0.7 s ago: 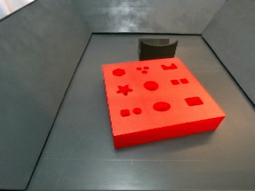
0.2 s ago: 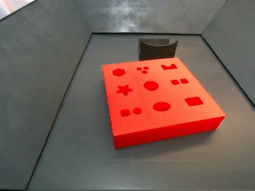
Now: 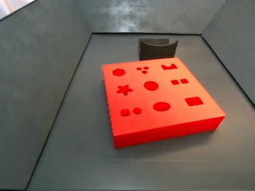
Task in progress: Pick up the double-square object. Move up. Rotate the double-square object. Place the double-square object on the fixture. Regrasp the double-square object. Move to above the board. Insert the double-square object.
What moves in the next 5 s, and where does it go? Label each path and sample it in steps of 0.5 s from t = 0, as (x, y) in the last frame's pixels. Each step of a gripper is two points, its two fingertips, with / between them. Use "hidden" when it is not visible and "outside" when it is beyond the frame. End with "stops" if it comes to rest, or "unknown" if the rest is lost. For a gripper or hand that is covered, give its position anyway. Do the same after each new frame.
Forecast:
red double-square peg: hidden hidden hidden (155, 1) (166, 4) (182, 15) (194, 33) (197, 51) (192, 55) (187, 60) (184, 63)
gripper: outside outside outside outside outside (192, 3)/(174, 6) (200, 27)/(185, 31) (199, 48)/(185, 51) (185, 51)/(170, 55) (189, 52)/(175, 56) (190, 55)/(175, 59)

